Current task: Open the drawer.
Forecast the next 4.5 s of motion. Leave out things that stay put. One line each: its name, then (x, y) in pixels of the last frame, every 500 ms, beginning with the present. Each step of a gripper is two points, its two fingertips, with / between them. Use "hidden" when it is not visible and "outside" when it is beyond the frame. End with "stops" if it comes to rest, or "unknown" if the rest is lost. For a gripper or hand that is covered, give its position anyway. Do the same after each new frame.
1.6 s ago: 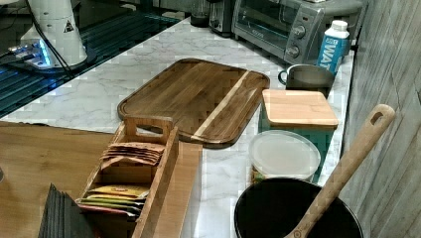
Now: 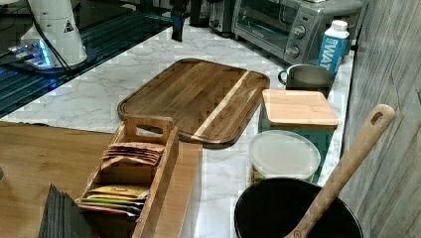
black robot gripper: (177, 40)/(195, 25) (142, 67)/(163, 49) (120, 88)/(142, 69) (117, 102)/(136, 83) (116, 117)/(136, 97) (117, 132)/(138, 111) (115, 134)/(136, 112) (114, 129)/(136, 106) (123, 109)/(144, 89) (132, 89)/(152, 72)

